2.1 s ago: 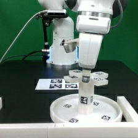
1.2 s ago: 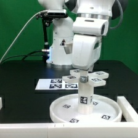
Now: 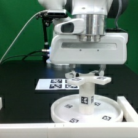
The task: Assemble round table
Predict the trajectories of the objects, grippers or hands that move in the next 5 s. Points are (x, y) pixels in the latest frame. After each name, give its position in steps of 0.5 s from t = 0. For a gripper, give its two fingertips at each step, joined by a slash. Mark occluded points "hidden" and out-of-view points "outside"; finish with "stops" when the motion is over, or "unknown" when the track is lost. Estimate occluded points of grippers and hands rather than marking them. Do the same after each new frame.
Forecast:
gripper: (79, 80)/(95, 80) (80, 79)/(95, 81) (82, 78)/(92, 81) (80, 75)/(98, 77) (77, 67)/(102, 66) (77, 70)/(101, 67) (79, 72)/(98, 69) (79, 76)/(99, 72) (78, 79)/(96, 74) (78, 82)/(96, 77) (80, 81)/(93, 78)

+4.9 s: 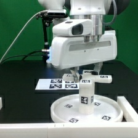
gripper: (79, 82)/(94, 78) (80, 81)/(95, 79) (79, 80)/(95, 80) (80, 79)/(94, 81) (78, 72)/(100, 74) (77, 68)/(102, 67) (76, 69)/(96, 67) (79, 72)/(92, 69) (80, 76)/(91, 72) (82, 79)/(95, 75) (82, 80)/(95, 76)

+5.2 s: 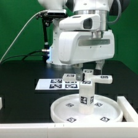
gripper: (82, 80)/(96, 76) (80, 80)/(94, 76) (78, 78)/(95, 75) (77, 80)/(96, 77) (79, 80)/(94, 77) (79, 79)/(95, 78) (79, 78)/(95, 79) (81, 78)/(94, 79) (80, 73)/(99, 75) (81, 67)/(101, 69) (81, 68)/(101, 69)

